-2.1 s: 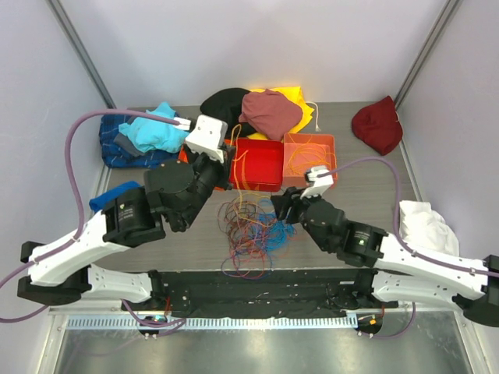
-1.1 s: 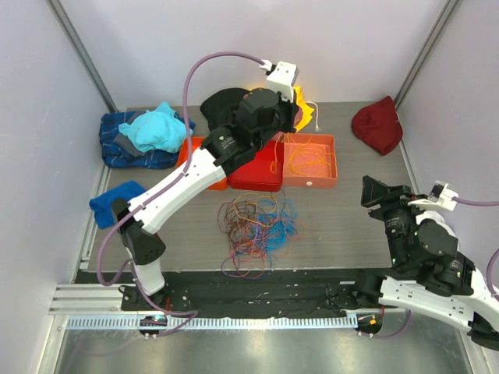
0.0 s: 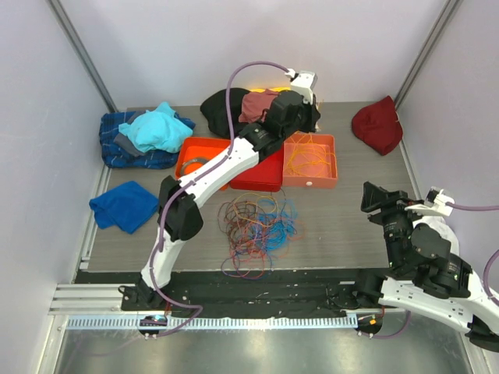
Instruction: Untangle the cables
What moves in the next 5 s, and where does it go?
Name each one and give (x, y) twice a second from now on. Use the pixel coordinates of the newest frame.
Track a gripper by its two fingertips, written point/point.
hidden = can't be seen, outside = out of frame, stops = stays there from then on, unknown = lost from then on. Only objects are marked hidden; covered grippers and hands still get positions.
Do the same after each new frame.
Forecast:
yellow cable: (303, 148) (306, 156) (315, 154) (317, 147) stops
short blue cable: (271, 227) (271, 227) (271, 227) (271, 227) (271, 227) (271, 227) (271, 227) (271, 227) (255, 206) (246, 181) (250, 171)
long blue cable: (274, 228) (274, 228) (274, 228) (274, 228) (274, 228) (274, 228) (274, 228) (274, 228) (269, 225) (261, 219) (260, 220)
tangled pile of coloured cables: (257, 232) (257, 232) (257, 232) (257, 232) (257, 232) (257, 232) (257, 232) (257, 232) (253, 231) (247, 230) (246, 231)
robot's left gripper: (318, 114)/(319, 114) (312, 134)/(313, 134) (306, 155)/(314, 157) (292, 138)/(313, 143) (262, 169)/(281, 175) (261, 237)/(271, 244) (272, 245)/(282, 253) (278, 245)/(279, 245) (253, 188)/(253, 189) (227, 126)/(228, 126) (248, 124)/(248, 124)
robot's right gripper: (365, 182)/(377, 187) (363, 184)/(376, 189) (359, 184)/(372, 189) (357, 184)/(370, 189) (336, 187)/(350, 191) (321, 194)/(335, 197) (319, 196)/(333, 198) (320, 196)/(334, 199) (310, 200)/(323, 201) (270, 205)/(284, 202) (245, 193)/(261, 186)

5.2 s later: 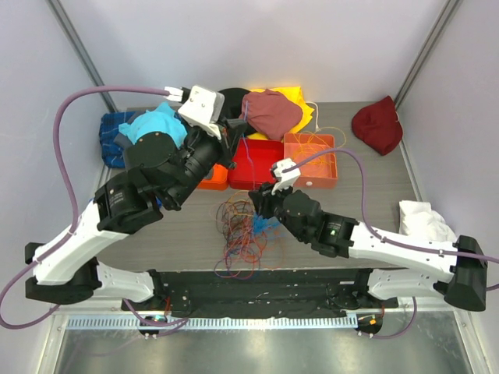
short blue cable: (251, 169) (261, 173) (263, 174) (265, 175) (266, 174) (268, 173) (270, 170) (281, 153) (285, 141) (270, 126) (264, 126)
long blue cable: (261, 221) (265, 200) (262, 200) (259, 202) (257, 208) (255, 213) (253, 219) (251, 222) stops
robot's left gripper: (246, 122)/(246, 122) (195, 160)/(228, 173) (235, 208)/(258, 223) (236, 194)/(261, 209) (253, 187)/(258, 189) (238, 200)/(238, 200) (230, 217)/(231, 217) (212, 231)/(231, 230) (202, 223)/(228, 221) (195, 231)/(221, 229) (195, 237)/(220, 235)
robot's right gripper: (251, 191)/(257, 189) (264, 146)/(264, 146) (264, 143)/(264, 143) (263, 144)/(263, 144) (259, 147)/(259, 147) (272, 144)/(272, 144) (279, 138)/(279, 138) (298, 105)/(298, 105) (291, 98)/(291, 98) (286, 76)/(286, 76) (273, 77)/(273, 77)

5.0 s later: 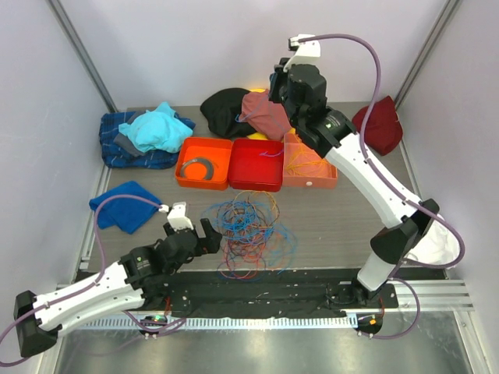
short blue cable: (265, 127) (258, 117) (259, 143) (257, 153) (257, 157) stops
long blue cable: (248, 222) (248, 222) (248, 222) (248, 222) (248, 222) (248, 222) (248, 222) (248, 222) (257, 188) (265, 162) (267, 156)
robot's left gripper: (195, 236)/(220, 234) (196, 238)/(221, 236) (196, 237)/(221, 235) (197, 238)/(222, 236) (199, 237)/(224, 235) (197, 228)/(223, 226) (199, 229)/(225, 227) (199, 229)/(225, 226) (199, 227)/(224, 224) (199, 223)/(223, 220) (212, 214)/(233, 216)
robot's right gripper: (274, 76)/(274, 76) (267, 80)/(267, 80) (259, 100)/(259, 100) (256, 137)/(266, 136) (268, 159)/(279, 158) (280, 214)/(289, 212) (271, 221)/(279, 219) (272, 212)/(272, 212) (274, 151)/(274, 151) (290, 103)/(290, 103) (301, 88)/(301, 88)

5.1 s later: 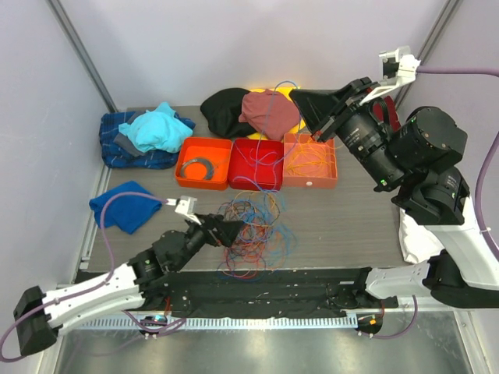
long blue cable: (267, 154) (268, 156) (269, 155) (277, 137) (291, 120) (310, 109) (303, 110) (277, 128) (251, 146) (251, 144) (248, 143)
robot's left gripper: (223, 215)/(243, 220) (247, 205)/(267, 214) (262, 204)/(267, 205) (230, 227)/(230, 227) (223, 236)/(225, 235) (224, 233)/(248, 226) (206, 243)/(230, 238) (188, 210)/(211, 208) (209, 209)/(232, 213) (244, 204)/(263, 214) (253, 198)/(275, 207)
robot's right gripper: (294, 90)/(294, 90) (291, 94)/(291, 94) (296, 98)/(296, 98) (320, 76)/(320, 76) (301, 60)/(301, 60) (354, 2)/(354, 2) outside (281, 52)/(281, 52) (263, 86)/(263, 86) (266, 79)/(266, 79) (266, 79)/(266, 79)

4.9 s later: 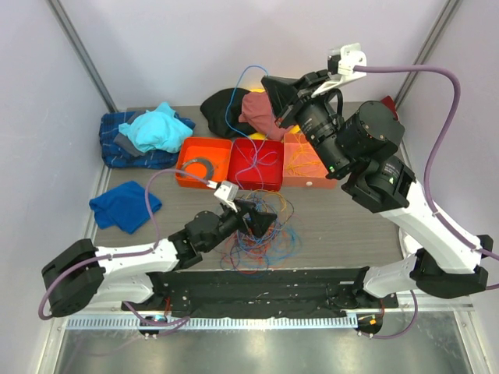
long blue cable: (247, 143) (253, 144) (246, 162) (238, 168) (234, 141) (233, 125) (234, 119) (234, 118) (229, 117) (231, 119) (233, 122)
robot's left gripper: (255, 203)/(275, 213) (263, 190)/(274, 194) (242, 153)/(243, 153) (222, 91)/(223, 91) (233, 33)/(234, 33) (236, 35)/(237, 35) (230, 33)/(230, 33) (228, 22)/(229, 22) (220, 22)/(220, 22) (223, 24)/(224, 24) (228, 42)/(229, 42)
robot's right gripper: (266, 77)/(266, 77) (272, 83)/(272, 83) (279, 112)/(297, 107) (280, 135)/(297, 131) (281, 163)/(297, 159) (244, 197)/(259, 191) (233, 199)/(247, 193) (233, 203)/(248, 196) (234, 201)/(248, 196) (233, 199)/(247, 194) (246, 182)/(246, 182)

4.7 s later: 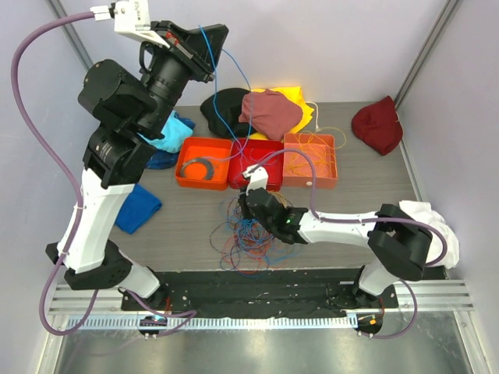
long blue cable: (232, 119) (241, 122) (248, 129) (249, 138) (253, 147) (260, 152) (257, 151) (254, 152) (253, 154) (256, 161) (259, 164)
robot's left gripper: (225, 26)/(226, 26) (234, 50)/(235, 50) (244, 65)/(244, 65) (248, 90)/(248, 90) (256, 101)/(256, 101) (255, 112)/(256, 112) (239, 107)/(240, 107) (229, 103)/(229, 103) (244, 112)/(245, 112) (235, 130)/(235, 130) (228, 137)/(251, 138)
robot's right gripper: (241, 199)/(242, 199) (252, 126)/(252, 126) (255, 126)/(255, 126) (262, 135)/(262, 135) (259, 146)/(270, 145) (274, 160)/(286, 159) (283, 154)/(296, 154) (292, 140)/(305, 142) (298, 156)/(310, 158) (296, 161)/(308, 162) (293, 164)/(305, 166)

